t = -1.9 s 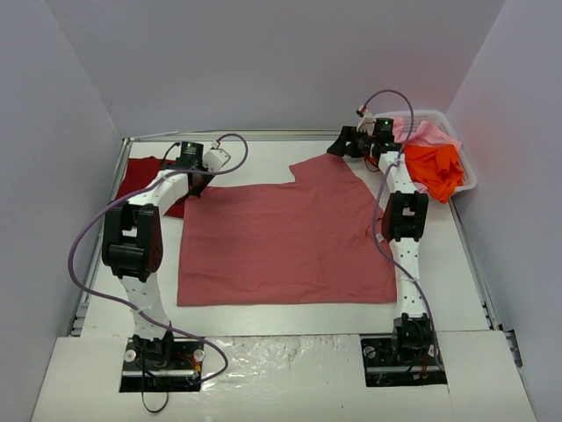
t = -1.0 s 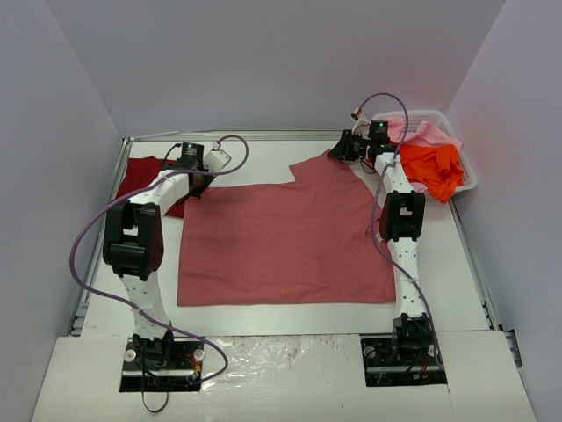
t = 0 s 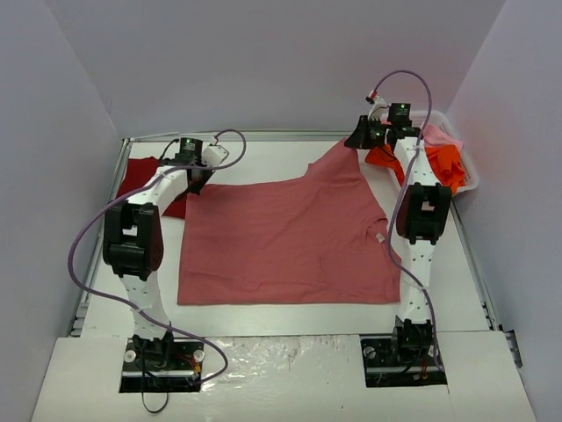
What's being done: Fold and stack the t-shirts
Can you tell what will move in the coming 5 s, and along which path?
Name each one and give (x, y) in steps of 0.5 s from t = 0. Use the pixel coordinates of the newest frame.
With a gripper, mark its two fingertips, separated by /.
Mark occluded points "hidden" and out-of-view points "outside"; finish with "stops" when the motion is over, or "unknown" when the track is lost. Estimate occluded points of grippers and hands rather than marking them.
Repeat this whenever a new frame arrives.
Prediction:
dusty-red t-shirt: (292, 236) (290, 238) (290, 246) (291, 255) (292, 259) (292, 260) stops
robot's left gripper: (193, 187)/(193, 187) (186, 185)/(186, 185) (182, 201)/(182, 201) (183, 220)/(183, 220) (182, 234)/(182, 234) (182, 244)/(182, 244) (181, 250)/(182, 251) (178, 255)/(181, 259) (183, 243)/(187, 247) (181, 245)/(185, 248) (179, 249)/(183, 252)
robot's right gripper: (344, 143)/(344, 143) (349, 155)/(349, 155) (360, 174)/(360, 174) (364, 206)/(364, 206) (367, 222)/(367, 222) (374, 225)/(374, 225) (374, 237)/(374, 237) (370, 254)/(377, 248) (362, 245)/(367, 240) (347, 243)/(351, 238) (340, 251)/(342, 247)

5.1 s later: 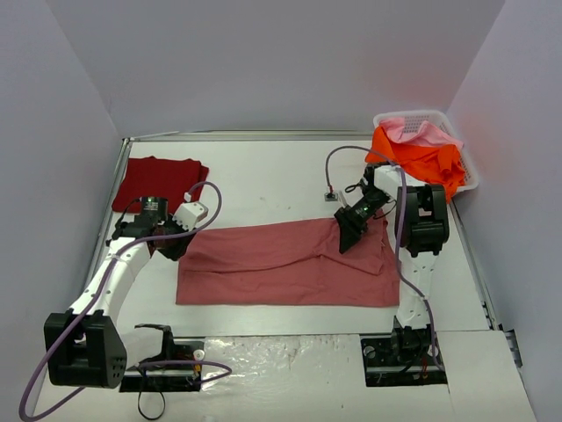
robot's right gripper: (339, 252)/(341, 248) (336, 259)/(338, 254) (336, 282)/(338, 275) (342, 250)/(346, 241) (345, 257)/(349, 250) (346, 264)/(348, 259) (345, 269)/(348, 264) (335, 272)/(337, 265) (337, 287)/(339, 276) (333, 278)/(338, 264) (337, 264)/(343, 255)

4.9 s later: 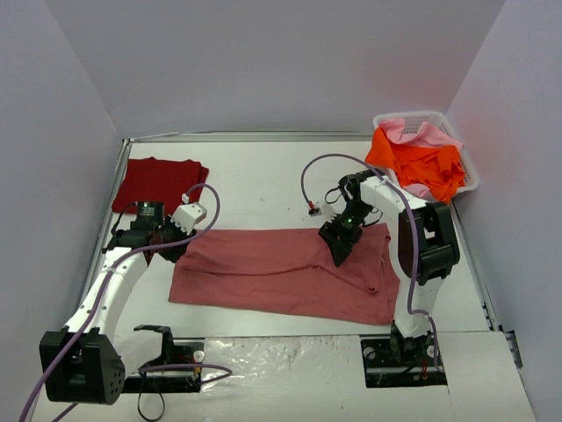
robot's right gripper: (337, 264)/(343, 255) (339, 263)/(344, 257) (341, 263)/(342, 261) (340, 264)/(340, 264) (339, 269)/(339, 269) (335, 276)/(335, 276) (330, 285)/(330, 285) (327, 295)/(329, 291) (323, 303)/(325, 294) (320, 288)/(320, 274) (342, 265)/(342, 265)

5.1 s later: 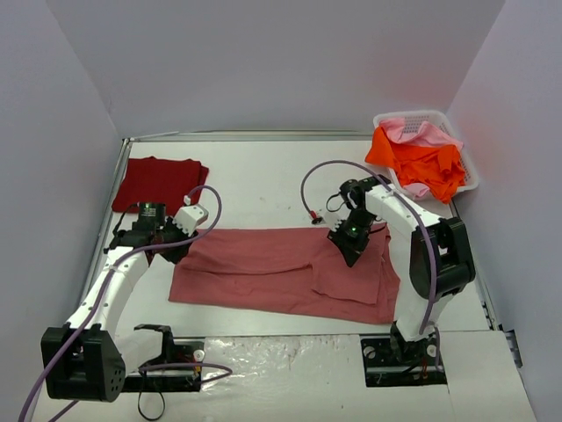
dusty-red t-shirt: (289, 271) (289, 271) (288, 265) (278, 238) (259, 229) (259, 229) (259, 229) (259, 229) (264, 225) (275, 214) (287, 204)
robot's left gripper: (181, 249)/(185, 253) (182, 236)/(186, 239) (180, 232)/(184, 235) (176, 215)/(180, 218) (175, 215)/(179, 218) (173, 213)/(178, 216) (167, 209)/(172, 211) (163, 207)/(169, 209) (165, 206)/(171, 209) (167, 206)/(175, 210) (165, 205)/(180, 212)
robot's right gripper: (349, 267)/(349, 267) (371, 272)/(371, 272) (370, 262)/(370, 262) (339, 196)/(339, 196) (292, 165)/(292, 165) (294, 157)/(294, 157) (280, 222)/(280, 222) (276, 250)/(276, 250) (283, 250)/(283, 250) (303, 224)/(303, 224) (318, 203)/(318, 203)

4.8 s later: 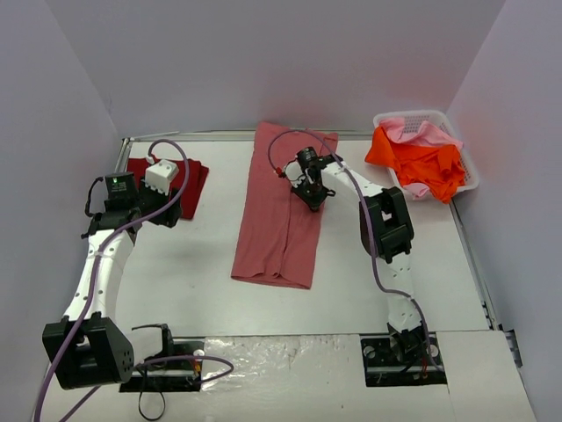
dusty-red t-shirt: (284, 206) (293, 200) stops
robot's left gripper: (164, 205)/(179, 212) (172, 207)/(188, 216) (179, 207)/(199, 221) (221, 211)/(234, 238) (247, 242)/(251, 270) (260, 246)/(263, 274) (259, 253)/(260, 276) (258, 270)/(258, 271) (256, 265)/(256, 266) (261, 263)/(261, 263) (260, 261)/(260, 261)
robot's right gripper: (313, 211)/(313, 211) (324, 198)/(324, 198) (324, 199)/(331, 192) (339, 222)/(345, 216) (371, 222)/(373, 221) (367, 235)/(367, 235) (365, 237)/(365, 237) (365, 237)/(365, 237) (363, 230)/(363, 230) (340, 249)/(344, 237) (326, 280)/(327, 264)

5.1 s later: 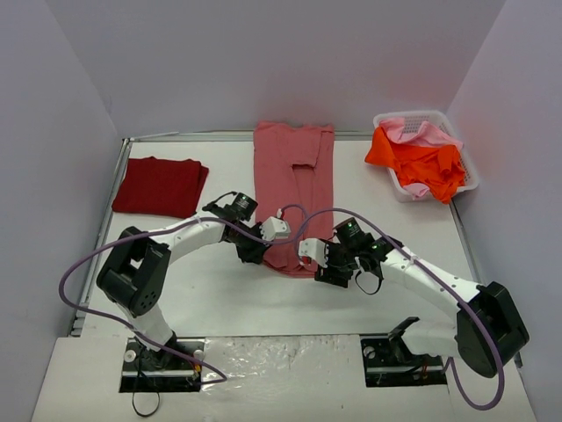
dusty-red t-shirt: (294, 200) (294, 200) (294, 200) (294, 201) (294, 205) (291, 213) (290, 219) (292, 217) (292, 214) (292, 210) (292, 209)
robot's left gripper: (261, 262)/(261, 262) (261, 264)/(261, 265) (260, 264)/(260, 264) (258, 266)/(258, 266) (257, 266)/(257, 266) (250, 281)/(250, 281) (250, 287)/(250, 287) (254, 273)/(254, 273) (253, 256)/(253, 256) (254, 237)/(254, 237) (253, 223)/(253, 224)
robot's right gripper: (328, 281)/(329, 265) (328, 283)/(329, 268) (324, 276)/(324, 272) (326, 274)/(326, 274) (324, 272)/(324, 272) (331, 279)/(331, 279) (335, 280)/(335, 280) (332, 269)/(332, 269) (329, 249)/(329, 249) (326, 227)/(326, 227) (324, 211)/(324, 211)

